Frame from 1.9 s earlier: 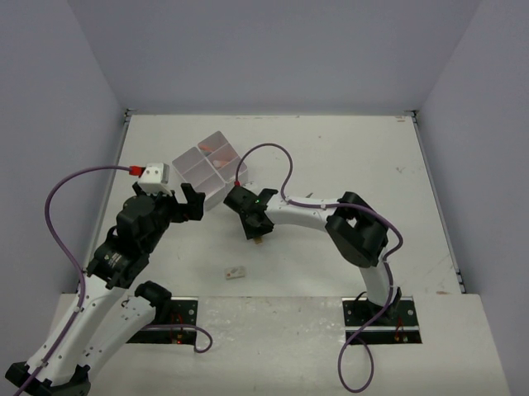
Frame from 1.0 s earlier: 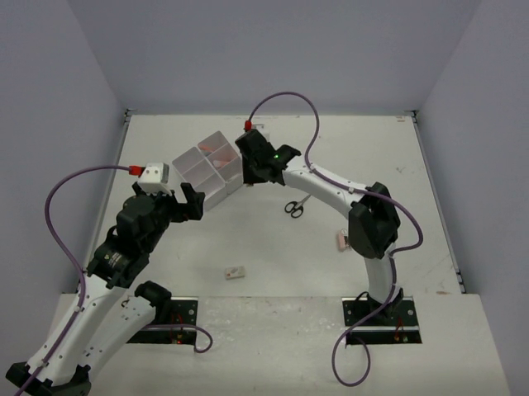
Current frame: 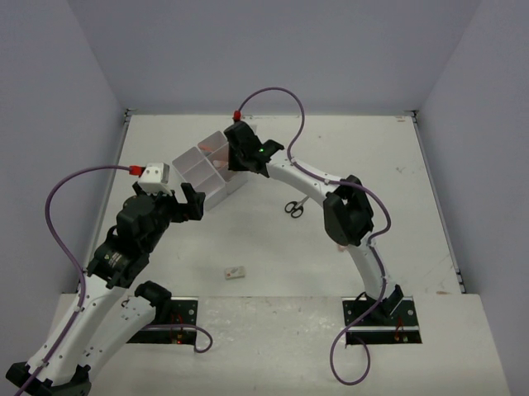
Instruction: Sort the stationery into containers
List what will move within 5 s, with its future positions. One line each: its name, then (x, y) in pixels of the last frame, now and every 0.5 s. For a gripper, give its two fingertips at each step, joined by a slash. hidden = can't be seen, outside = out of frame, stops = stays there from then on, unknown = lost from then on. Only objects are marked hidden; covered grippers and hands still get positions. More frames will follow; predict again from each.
pink mini stapler: (344, 240) (344, 240) (344, 240) (344, 240) (344, 240) (344, 240) (341, 240) (311, 229) (278, 219) hidden hidden
robot's left gripper: (173, 192)/(203, 193) (173, 192)/(204, 193) (173, 192)/(204, 194) (172, 192)/(203, 193) (172, 192)/(203, 194) (175, 192)/(205, 196) (175, 192)/(205, 196) (178, 193)/(207, 196) (234, 208)/(249, 205) (254, 209)/(264, 209) (256, 208)/(263, 208)
robot's right gripper: (232, 164)/(237, 164) (229, 167)/(236, 167) (228, 171)/(241, 170) (256, 166)/(274, 166) (311, 204)/(331, 207) (337, 228)/(357, 230) (334, 242)/(349, 243) (324, 238)/(333, 237) (267, 217)/(275, 211) (257, 227)/(263, 219) (254, 225)/(261, 217)

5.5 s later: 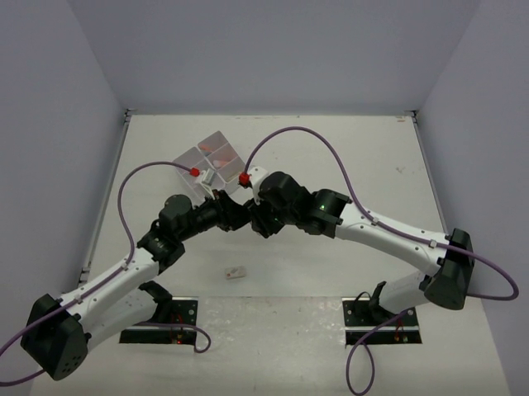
robot's left gripper: (253, 212)/(259, 213) (257, 211)/(260, 212) (252, 195)/(257, 197) (225, 166)/(232, 168) (197, 142)/(204, 146) (193, 144)/(199, 149) (193, 152)/(199, 157) (190, 152)/(196, 157) (186, 150)/(194, 155) (166, 126)/(196, 138) (185, 157)/(214, 154)
robot's right gripper: (254, 226)/(262, 219) (255, 223)/(263, 216) (248, 223)/(271, 203) (278, 221)/(303, 202) (286, 224)/(311, 205) (285, 225)/(310, 206) (286, 227)/(309, 207) (285, 229)/(308, 209) (285, 229)/(308, 208) (279, 232)/(302, 211) (281, 226)/(307, 210)

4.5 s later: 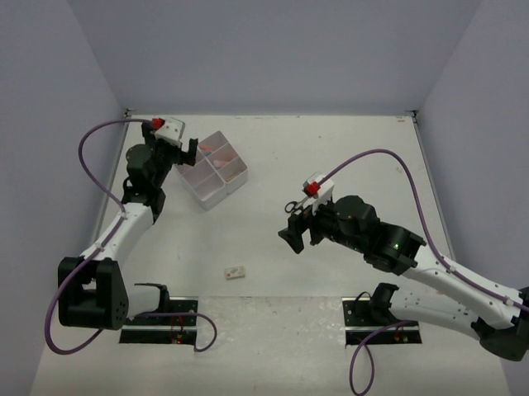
robot's left gripper: (166, 126)/(196, 138) (185, 157)/(214, 154) (219, 240)/(246, 235) (221, 268)/(249, 263) (222, 275)/(248, 270) (229, 273)/(244, 270) (230, 253)/(245, 249) (194, 186)/(206, 177) (184, 171)/(196, 162) (188, 170)/(199, 162) (191, 173)/(202, 165)
robot's right gripper: (279, 232)/(302, 211) (282, 226)/(308, 210) (298, 210)/(327, 200) (300, 212)/(329, 202) (300, 212)/(329, 202) (300, 211)/(328, 201) (298, 212)/(326, 201) (298, 213)/(326, 202) (295, 216)/(322, 204) stops

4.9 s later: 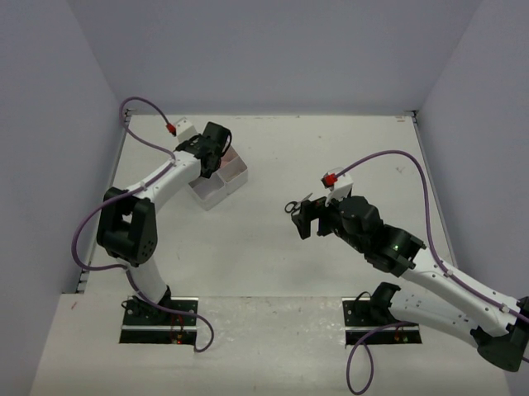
black-handled scissors: (298, 205) (298, 205) (298, 205) (298, 205) (298, 205) (296, 209) (293, 215) (275, 205) (268, 200) (261, 193) (258, 185)
robot's left gripper: (191, 170)/(202, 162) (189, 178)/(204, 167) (189, 171)/(213, 154) (180, 172)/(211, 163) (181, 198)/(211, 196) (187, 197)/(216, 197) (202, 198)/(228, 198) (254, 215)/(271, 217) (255, 208)/(269, 206) (260, 206)/(263, 205) (261, 198)/(261, 198)
robot's right gripper: (293, 216)/(321, 205) (293, 216)/(320, 205) (295, 212)/(324, 205) (290, 205)/(314, 209) (301, 206)/(312, 209) (300, 211)/(305, 212) (300, 219)/(300, 219) (280, 208)/(280, 208) (275, 207)/(275, 207) (267, 207)/(267, 207) (263, 205)/(275, 208)

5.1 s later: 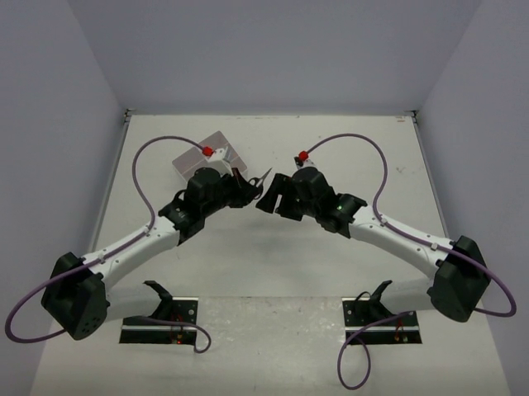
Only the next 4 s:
black-handled scissors: (258, 184) (222, 171) hidden hidden hidden (209, 194) stops
robot's left gripper: (258, 190)/(258, 190) (212, 177)/(213, 177) (206, 199)/(206, 199) (202, 194)/(202, 194) (198, 188)/(207, 195) (187, 164)/(215, 177) (130, 179)/(166, 173) (118, 199)/(152, 187) (125, 204)/(159, 194)
robot's right gripper: (258, 205)/(276, 209) (302, 188)/(324, 192) (312, 197)/(336, 200) (313, 197)/(338, 199) (313, 200)/(337, 203) (316, 199)/(344, 202) (379, 173)/(414, 182) (395, 195)/(430, 205) (383, 196)/(417, 207)

